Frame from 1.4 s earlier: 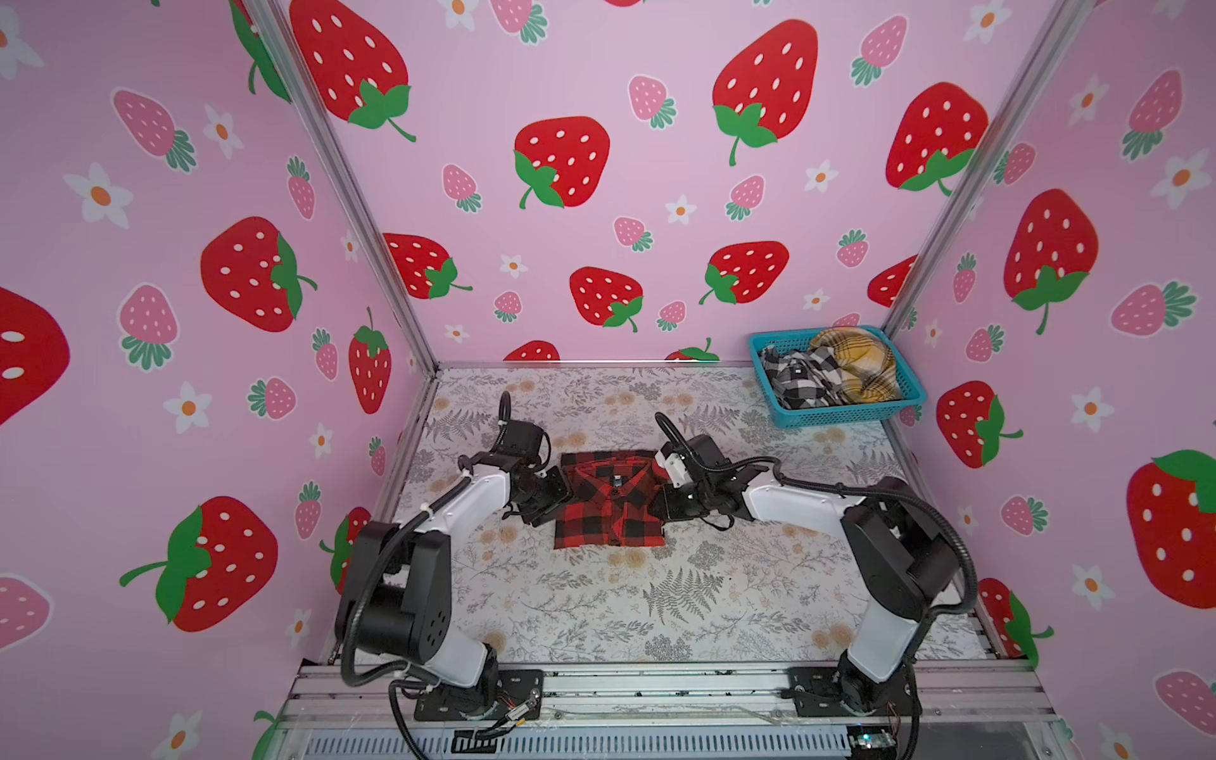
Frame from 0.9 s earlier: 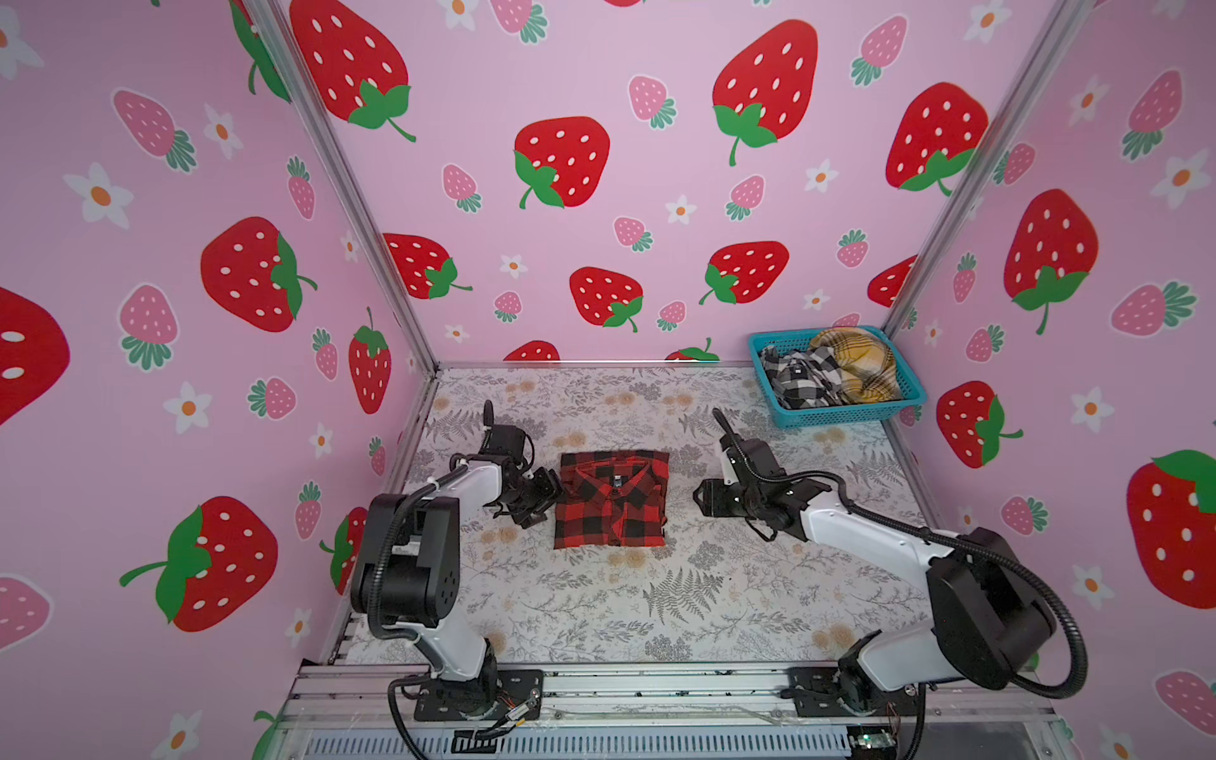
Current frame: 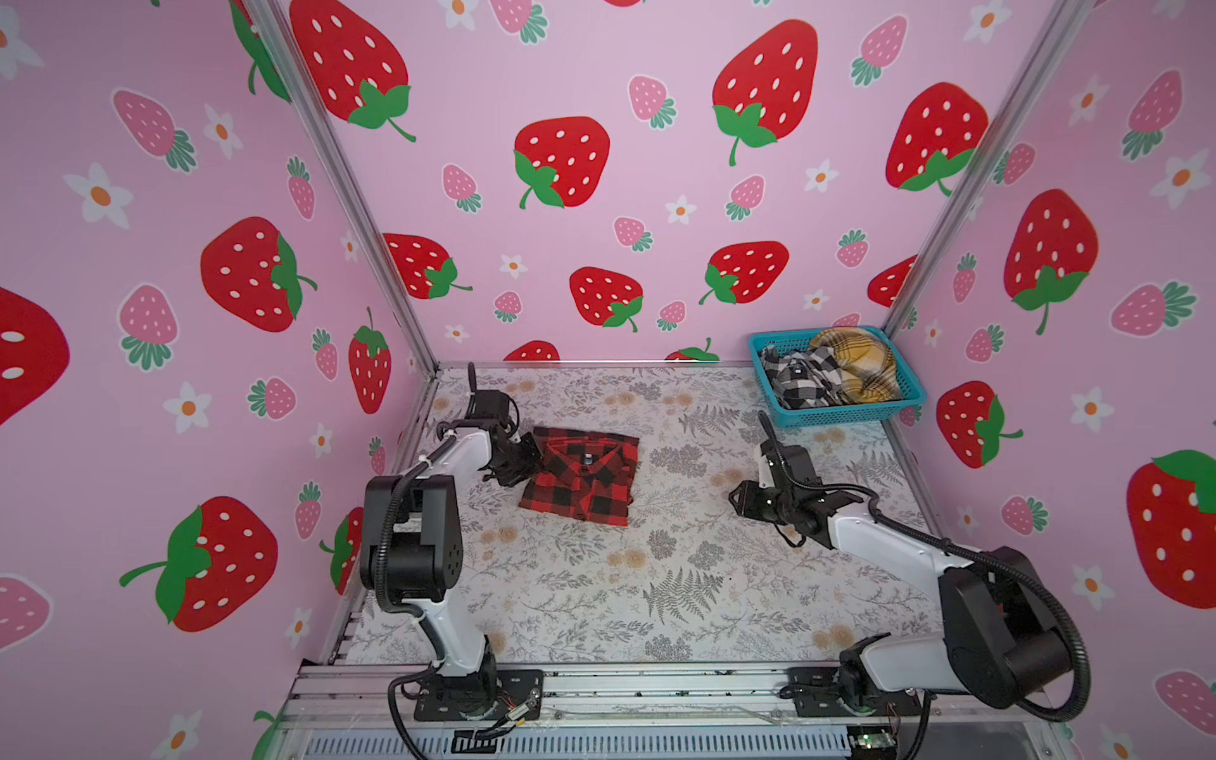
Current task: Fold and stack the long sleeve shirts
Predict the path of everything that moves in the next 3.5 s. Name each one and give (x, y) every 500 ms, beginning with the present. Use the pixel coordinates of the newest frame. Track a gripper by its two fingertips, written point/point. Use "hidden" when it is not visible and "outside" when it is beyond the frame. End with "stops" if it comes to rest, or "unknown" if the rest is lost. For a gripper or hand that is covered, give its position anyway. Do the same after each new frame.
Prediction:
red and black plaid shirt: (580, 475) (489, 456) (468, 449) stops
robot's left gripper: (541, 469)/(542, 468) (451, 462)/(452, 461) (425, 457)/(430, 454) (395, 434)/(436, 412) (433, 486)/(477, 460) (449, 500)/(492, 481) (480, 479)/(523, 471) (480, 474)/(524, 467)
robot's right gripper: (730, 497)/(743, 500) (719, 514)/(727, 516) (712, 512)/(719, 513) (729, 471)/(758, 476) (788, 452)/(834, 469) (840, 474)/(888, 497) (809, 462)/(857, 468) (805, 461)/(853, 465)

